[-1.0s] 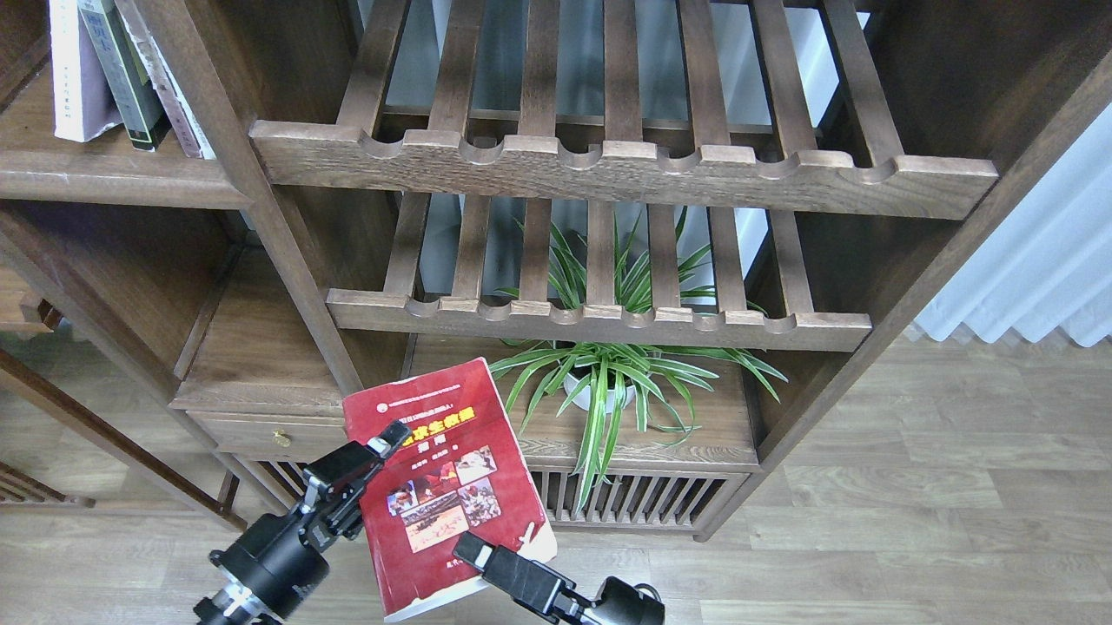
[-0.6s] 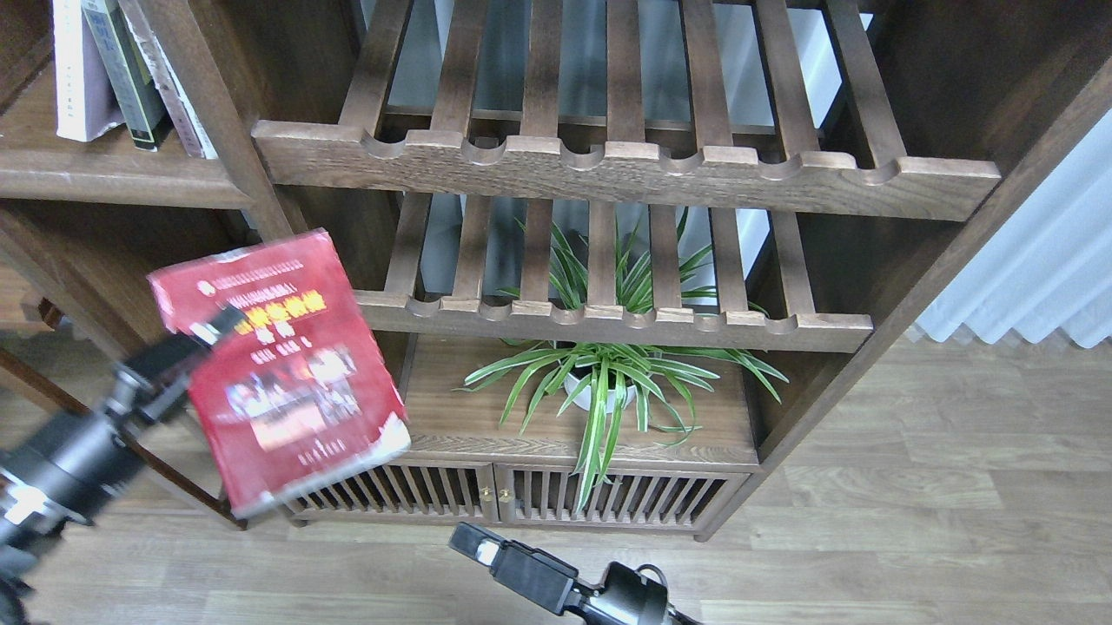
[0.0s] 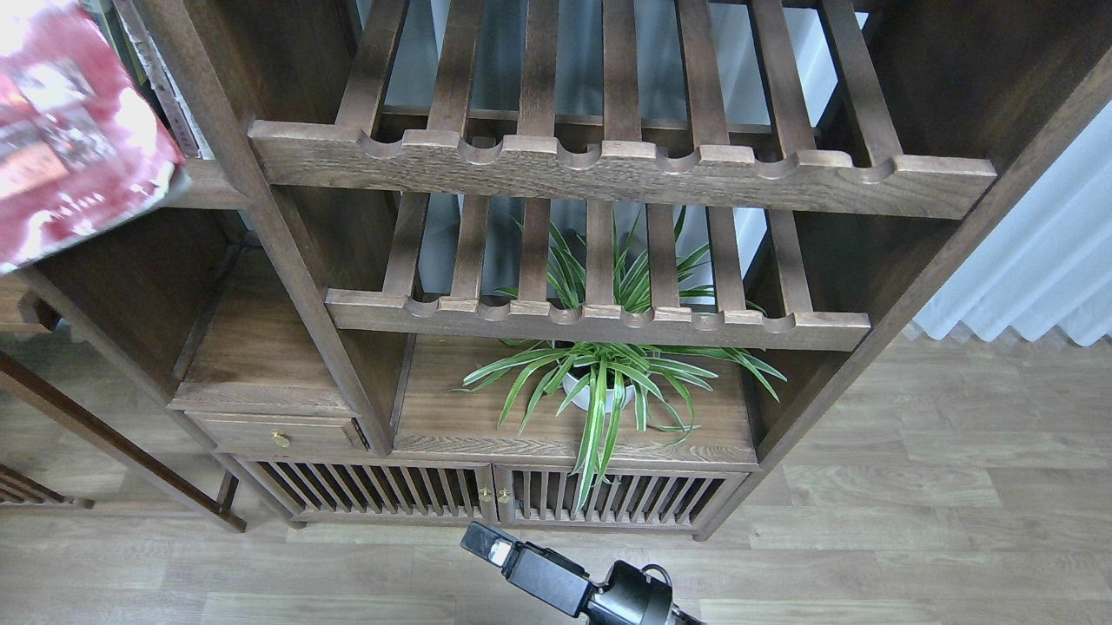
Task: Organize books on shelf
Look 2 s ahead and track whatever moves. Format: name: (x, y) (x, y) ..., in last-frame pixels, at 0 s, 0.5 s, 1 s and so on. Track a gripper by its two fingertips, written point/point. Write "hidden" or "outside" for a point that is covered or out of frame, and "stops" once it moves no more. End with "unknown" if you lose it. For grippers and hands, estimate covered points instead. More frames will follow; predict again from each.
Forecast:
red paperback book: (52, 125) hidden hidden (17, 3) (24, 59)
robot's right gripper: (498, 486)/(455, 567) (494, 485)/(450, 567) (490, 484)/(445, 566) (487, 483)/(441, 565) (489, 469)/(440, 549)

